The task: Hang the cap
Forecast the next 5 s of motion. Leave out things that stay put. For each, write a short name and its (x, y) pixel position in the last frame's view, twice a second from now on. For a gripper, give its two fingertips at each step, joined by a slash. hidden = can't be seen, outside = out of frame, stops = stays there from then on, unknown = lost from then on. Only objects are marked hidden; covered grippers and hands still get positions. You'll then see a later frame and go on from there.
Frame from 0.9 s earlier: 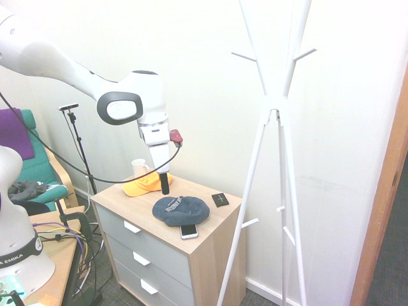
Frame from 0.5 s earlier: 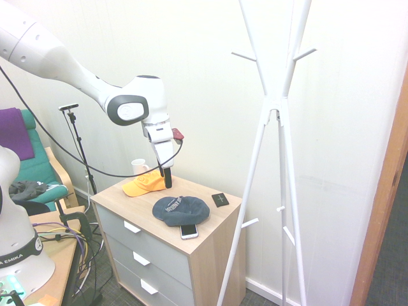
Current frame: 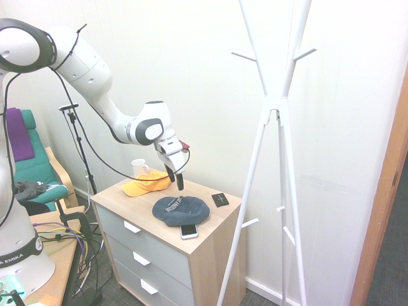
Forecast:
dark blue baseball cap: (181, 210) (181, 210) (182, 210) (184, 211) (186, 211) (189, 201) (199, 162) (209, 123) (219, 63) (217, 29) (228, 57)
gripper: (183, 190)/(174, 182) (196, 208)/(185, 204) (200, 209)/(189, 206) (200, 208)/(193, 206) (200, 206)/(196, 205) (197, 198)/(197, 198) (188, 158)/(188, 158) (190, 109)/(190, 109) (208, 43)/(208, 43) outside (211, 18)/(211, 18)

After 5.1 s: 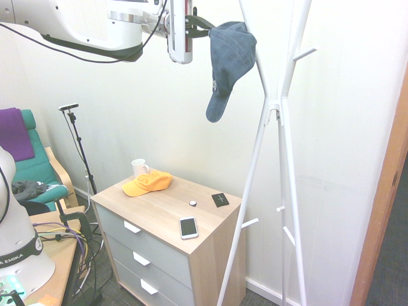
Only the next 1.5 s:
dark blue baseball cap: (231, 66) (231, 78) (230, 82) (228, 86)
gripper: (214, 29)/(214, 29) (213, 51)/(213, 51) (212, 45)/(212, 56) (212, 38)/(211, 61)

